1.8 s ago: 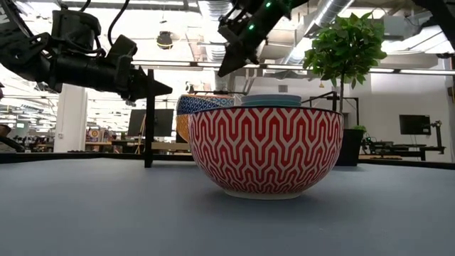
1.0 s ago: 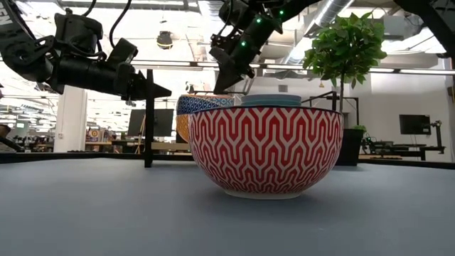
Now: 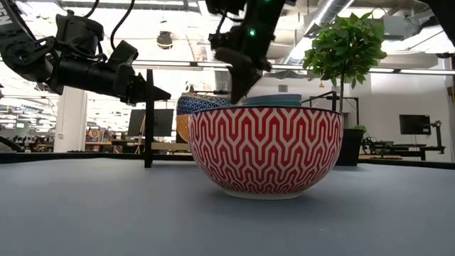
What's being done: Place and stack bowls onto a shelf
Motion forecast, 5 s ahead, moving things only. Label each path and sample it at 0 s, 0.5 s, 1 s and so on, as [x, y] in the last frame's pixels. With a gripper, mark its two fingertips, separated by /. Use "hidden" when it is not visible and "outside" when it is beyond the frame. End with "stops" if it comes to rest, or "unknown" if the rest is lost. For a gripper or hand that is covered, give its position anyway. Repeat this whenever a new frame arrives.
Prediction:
robot's left gripper: [170, 97]/[170, 97] [170, 96]/[170, 96] [169, 100]/[169, 100] [170, 93]/[170, 93] [171, 91]/[171, 91] [171, 91]/[171, 91] [175, 105]/[175, 105] [176, 110]/[176, 110] [177, 102]/[177, 102] [175, 95]/[175, 95] [175, 97]/[175, 97]
robot's right gripper: [236, 103]/[236, 103] [242, 123]/[243, 123] [223, 122]/[224, 122] [217, 128]/[218, 128] [216, 126]/[217, 126] [217, 100]/[217, 100] [212, 88]/[213, 88] [204, 81]/[204, 81] [209, 91]/[209, 91] [209, 92]/[209, 92] [202, 102]/[202, 102]

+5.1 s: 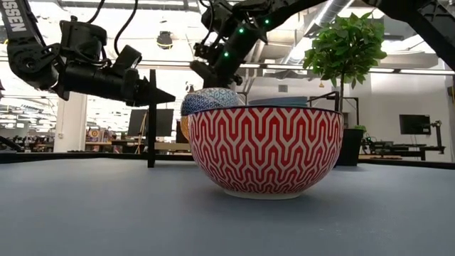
robot's right gripper: [201, 101]/[201, 101] [209, 85]/[209, 85] [187, 87]/[187, 87] [186, 98]/[187, 98] [220, 85]/[220, 84] [220, 83]/[220, 83] [221, 90]/[221, 90] [215, 100]/[215, 100] [206, 94]/[206, 94] [195, 100]/[195, 100] [195, 106]/[195, 106]

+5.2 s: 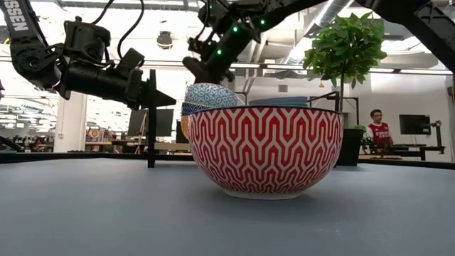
robot's right gripper: [191, 95]/[192, 95] [179, 91]/[180, 91] [184, 97]/[184, 98] [183, 97]/[184, 97] [184, 100]/[184, 100] [187, 102]/[187, 102] [189, 83]/[190, 83] [224, 90]/[224, 90] [217, 74]/[218, 74] [194, 81]/[194, 81] [195, 104]/[195, 104]

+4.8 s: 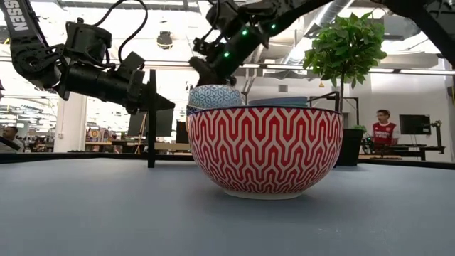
red and white patterned bowl: [266, 152] [266, 152] [266, 152] [266, 152] [266, 152] [266, 152] [266, 152] [266, 152] [275, 132] [281, 107] [242, 46]
robot's left gripper: [174, 106]/[174, 106] [174, 106]/[174, 106] [174, 106]/[174, 106] [173, 108]/[173, 108] [173, 109]/[173, 109] [168, 119]/[168, 114] [140, 130]/[142, 123] [128, 109]/[129, 100] [126, 112]/[128, 102] [125, 115]/[128, 106] [123, 120]/[125, 112]
robot's right gripper: [194, 99]/[194, 99] [195, 101]/[195, 101] [197, 107]/[197, 107] [209, 40]/[209, 40] [266, 72]/[266, 75] [273, 92]/[272, 106] [268, 87]/[267, 103] [271, 122]/[266, 141] [271, 148]/[270, 150] [269, 113]/[269, 114] [238, 44]/[238, 44]

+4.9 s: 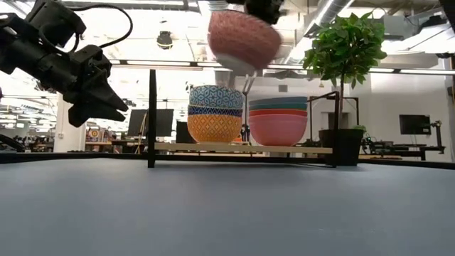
red and white patterned bowl: [244, 41] [234, 63] [225, 85] [222, 82] [221, 92] [221, 97] [221, 98] [221, 98] [221, 98] [221, 94] [221, 93]
robot's right gripper: [242, 51]/[242, 51] [232, 48]/[232, 49] [226, 79]/[226, 79] [224, 76]/[224, 77] [220, 92]/[220, 92] [214, 82]/[214, 86] [205, 67]/[207, 73] [195, 77]/[200, 77] [212, 69]/[215, 68] [208, 86]/[210, 85] [204, 87]/[206, 87]

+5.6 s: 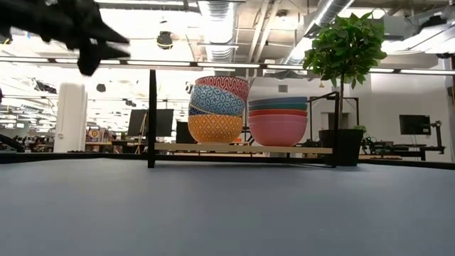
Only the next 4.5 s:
robot's left gripper: [130, 59]/[130, 49] [104, 40]/[103, 31] [123, 79]/[121, 69] [122, 80]/[118, 70] [121, 79]/[116, 69] [121, 79]/[116, 69] [121, 79]/[116, 70] [124, 81]/[122, 75] stops
robot's right gripper: outside [308, 14]/[308, 17] [320, 54]/[320, 57] [329, 79]/[328, 82] [329, 92]/[329, 95] [338, 121]/[338, 124] [341, 129]/[342, 131] stops

